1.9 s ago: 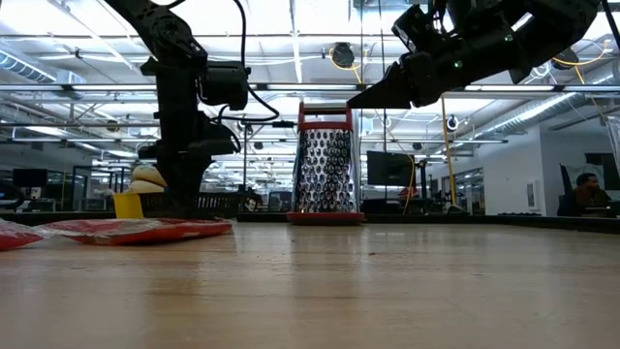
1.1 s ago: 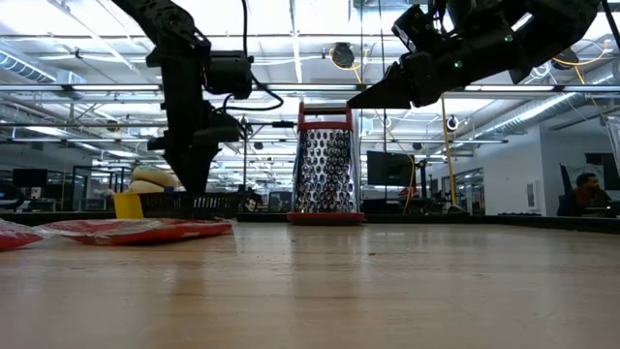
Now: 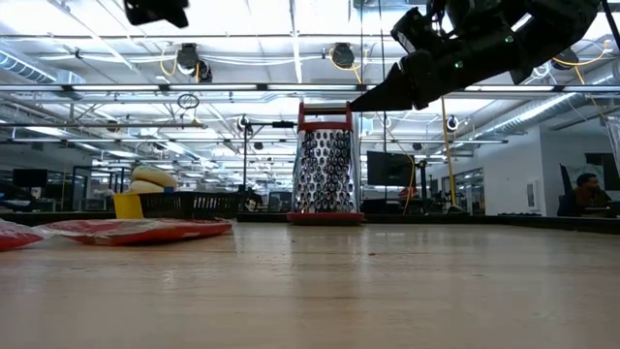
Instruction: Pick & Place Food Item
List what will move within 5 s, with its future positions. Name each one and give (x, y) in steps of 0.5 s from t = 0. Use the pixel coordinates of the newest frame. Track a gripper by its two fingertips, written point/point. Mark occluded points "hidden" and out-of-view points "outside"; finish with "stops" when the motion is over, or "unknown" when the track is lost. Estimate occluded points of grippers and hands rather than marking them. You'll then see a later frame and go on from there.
red popcorn packet: (134, 231) (134, 231) (138, 230) (142, 210) (226, 93) (306, 13) (334, 6) (353, 6) (372, 6) hidden hidden
robot's left gripper: (188, 29)/(188, 12) (132, 170)/(135, 171) (139, 254)/(134, 271) (124, 243)/(124, 243) (237, 38)/(237, 37) outside outside outside outside outside outside
robot's right gripper: (359, 107)/(359, 108) (361, 111)/(361, 111) (360, 110)/(360, 109) (360, 110)/(360, 110) (360, 98)/(359, 98) (392, 10)/(378, 16) outside outside outside outside outside

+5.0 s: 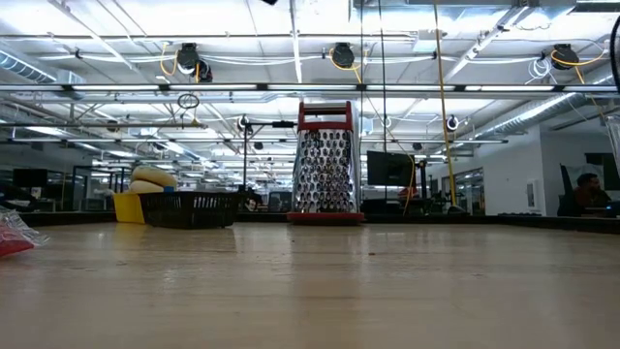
red popcorn packet: (14, 235) (14, 235) (14, 235) (14, 235) (14, 235) (15, 234) (22, 233) (28, 231) (106, 201) (238, 137) (278, 135)
robot's left gripper: outside (290, 31)/(300, 25) (291, 33)/(301, 27) (291, 33)/(301, 27) (255, 24)/(264, 12) (117, 75)/(126, 62) outside outside (83, 190)/(83, 190) (250, 70)/(250, 70) (271, 96)/(271, 96)
robot's right gripper: outside outside outside outside outside (515, 6)/(479, 31) (460, 19)/(430, 43) (464, 21)/(433, 44) (463, 21)/(432, 43) (433, 10)/(412, 41) (348, 72)/(343, 95)

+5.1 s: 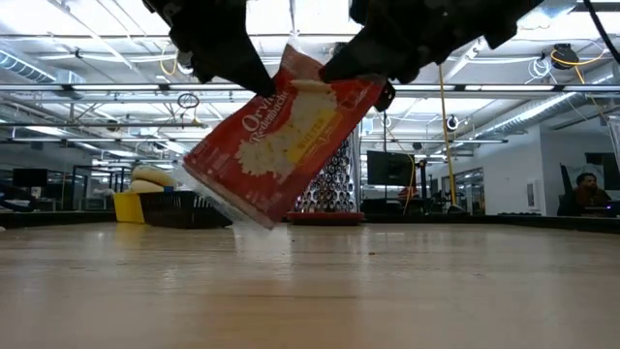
red popcorn packet: (281, 138) (329, 97) (378, 57) (533, 23) hidden hidden hidden hidden hidden hidden hidden
robot's left gripper: (274, 91)/(274, 91) (274, 89)/(274, 89) (266, 46)/(266, 45) (258, 15)/(257, 13) outside outside stops
robot's right gripper: (338, 84)/(335, 105) (338, 79)/(338, 81) outside outside outside outside outside outside outside outside outside

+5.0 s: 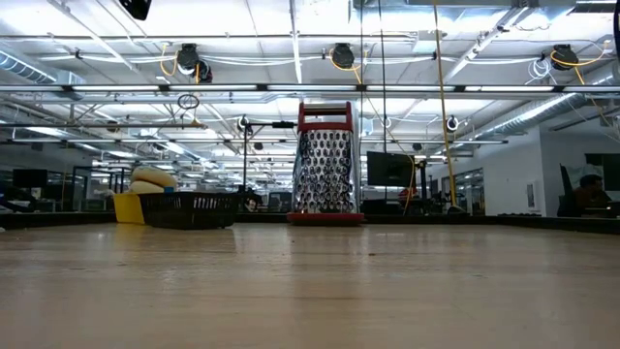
red popcorn packet: hidden hidden hidden hidden hidden hidden hidden hidden (70, 209) (215, 177) (299, 180)
robot's left gripper: outside outside outside outside (140, 66)/(132, 42) outside outside outside (103, 210)/(103, 210) (281, 100)/(281, 100) (349, 135)/(349, 135)
robot's right gripper: outside outside outside outside outside outside outside outside outside (451, 21)/(443, 44) (391, 109)/(395, 128)

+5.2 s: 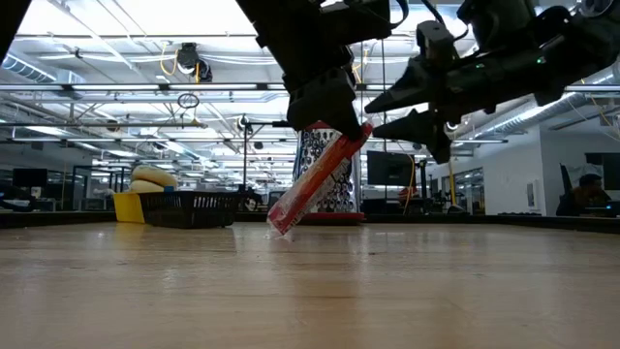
robot's left gripper: (357, 130)/(357, 130) (361, 132)/(362, 132) (370, 125)/(374, 129) outside outside (284, 9)/outside (285, 1)/outside (287, 7)/outside (289, 1)/outside outside (193, 39)/(175, 11)
robot's right gripper: (376, 113)/(380, 132) (358, 135)/(362, 148) (359, 136)/(359, 136) (391, 59)/(391, 59) outside outside outside outside outside outside outside/(508, 13)

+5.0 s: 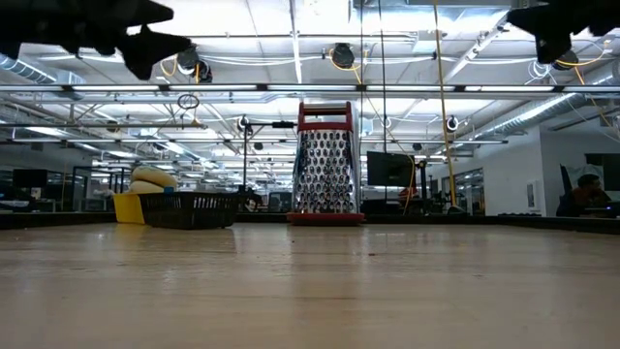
robot's left gripper: (193, 39)/(175, 11) (169, 62)/(154, 40) (168, 80)/(153, 61) (168, 87)/(153, 74) stops
robot's right gripper: outside/(508, 13) (501, 8)/(497, 21) (484, 55)/(487, 63) (472, 92)/(476, 95) (472, 107)/(469, 111) stops

